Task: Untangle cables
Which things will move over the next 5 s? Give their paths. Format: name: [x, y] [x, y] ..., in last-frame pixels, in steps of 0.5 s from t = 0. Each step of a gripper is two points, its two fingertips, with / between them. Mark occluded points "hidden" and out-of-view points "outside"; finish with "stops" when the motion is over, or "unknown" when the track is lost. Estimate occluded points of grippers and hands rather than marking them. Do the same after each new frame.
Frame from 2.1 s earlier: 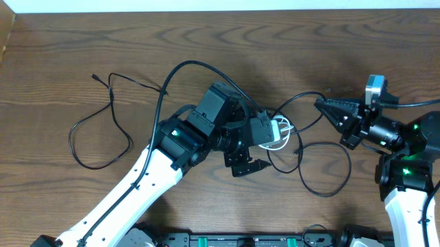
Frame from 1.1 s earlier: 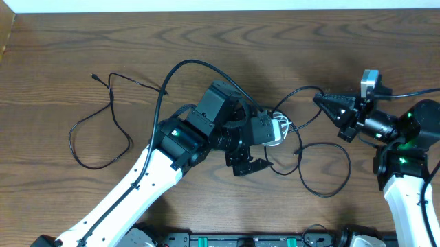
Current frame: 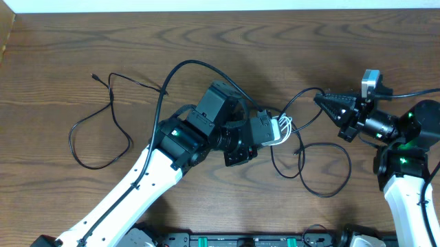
white coiled cable: [277, 130] [268, 118] [253, 109] [251, 108] [252, 108] [252, 108] [252, 108] [255, 107] [263, 102] [273, 97] [277, 97]
long thick black cable: [306, 142] [300, 140] [295, 136] [295, 136] [295, 136] [295, 136] [294, 136] [295, 136] [299, 136] [301, 139] [301, 143]
robot's left gripper: [266, 142]/[266, 144] [246, 119]/[246, 120] [200, 90]/[201, 91] [205, 93]/[227, 103] [227, 106]/[256, 123] [233, 120]/[259, 114] [244, 117]/[248, 116] [241, 116]/[256, 109] [244, 112]/[258, 105] [244, 112]/[261, 102] [245, 110]/[265, 99]
robot's right gripper: [317, 97]/[317, 97] [316, 98]/[316, 98] [319, 97]/[319, 97] [320, 96]/[320, 96] [320, 96]/[320, 96] [320, 97]/[320, 97] [320, 97]/[320, 97] [319, 100]/[319, 100] [322, 98]/[322, 98] [322, 99]/[322, 99] [313, 109]/[313, 109]

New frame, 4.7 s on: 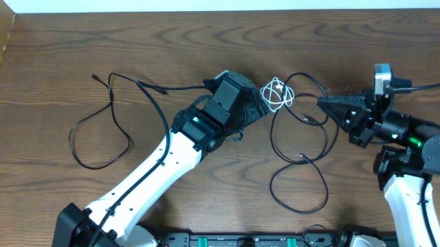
white coiled cable: [277, 95] [277, 99] [278, 101] [276, 104] [275, 106] [276, 105] [265, 101] [245, 111] [239, 150] [236, 147] [236, 147]
long thick black cable: [302, 141] [301, 144] [300, 145] [297, 149] [295, 152] [295, 152] [290, 150] [281, 145] [278, 140] stops
robot's left gripper: [243, 113]/[263, 102] [247, 107]/[267, 96] [250, 108]/[271, 99] [255, 110]/[274, 101] [260, 108]/[270, 104] [265, 106]/[267, 105] [258, 101]/[259, 101] [203, 89]/[204, 88] [146, 89]/[147, 88] [169, 102]/[172, 99] [203, 111]/[217, 105]
robot's right gripper: [319, 102]/[319, 102] [311, 111]/[311, 111] [311, 114]/[311, 114] [310, 119]/[310, 119] [309, 117]/[309, 117] [308, 117]/[308, 117] [307, 119]/[307, 119] [314, 109]/[314, 109] [330, 106]/[330, 106] stops

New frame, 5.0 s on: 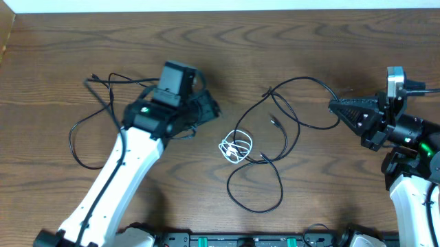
white coiled cable: [236, 147] [236, 147] [236, 147] [236, 147] [238, 148] [244, 150] [246, 148] stops
long thick black cable: [278, 139] [278, 139] [278, 139] [278, 138] [281, 136] [285, 132] [285, 133] [283, 136] stops
robot's left gripper: [203, 111]/[217, 105] [230, 114]/[247, 114] [231, 113]/[255, 126] [233, 117]/[253, 129] [247, 127]/[248, 127] [254, 115]/[255, 115] [238, 66]/[239, 67] [230, 86]/[231, 87] [232, 105]/[258, 121] [241, 110]/[262, 132] [248, 111]/[257, 121]
robot's right gripper: [331, 105]/[331, 105] [331, 104]/[331, 104] [331, 104]/[331, 104] [332, 102]/[332, 102] [333, 100]/[333, 100] [333, 100]/[333, 98] [330, 118]/[333, 91] stops

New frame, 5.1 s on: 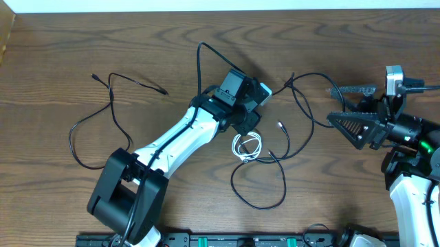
white coiled cable: [246, 146] [247, 147] [239, 128] [219, 107] [206, 94] [205, 93] hidden hidden hidden hidden hidden
long thick black cable: [283, 136] [285, 136] [278, 109] [255, 100] [241, 95] stops
robot's left gripper: [249, 112]/[258, 121] [254, 117]/[255, 117] [250, 63]/[251, 64] [218, 22]/[219, 23] [222, 41]/[224, 41] [213, 76]/[234, 83] [200, 82]/[226, 90] [197, 84]/[222, 92] [198, 86]/[220, 94] [203, 92]/[205, 92] [199, 75]/[200, 75]

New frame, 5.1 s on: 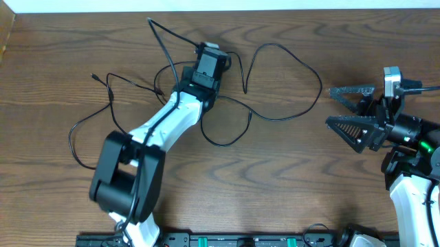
robot's left gripper: [197, 69]/[198, 69] [185, 37]/[186, 37] [180, 48]/[192, 49] [182, 75]/[209, 80] [186, 82]/[213, 89] [189, 81]/[215, 89] [188, 82]/[213, 89] [195, 85]/[206, 88] [200, 87]/[201, 87] [199, 86]/[200, 87] [199, 47]/[200, 47]

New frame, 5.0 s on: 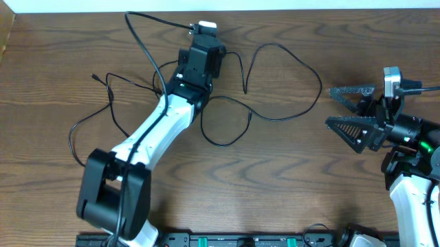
white coiled cable: hidden hidden [192, 79] [192, 79] [192, 79] [192, 79] [200, 78] [205, 73] [209, 67] [208, 64] [206, 64]
robot's left gripper: [198, 45]/[200, 45] [191, 53]/[196, 54] [169, 75]/[186, 75] [173, 88]/[189, 86] [177, 91]/[192, 87] [182, 91]/[190, 87] [189, 87]/[190, 86] [193, 75]/[194, 74] [200, 55]/[201, 55] [189, 19]/[190, 19] [172, 43]/[182, 35]

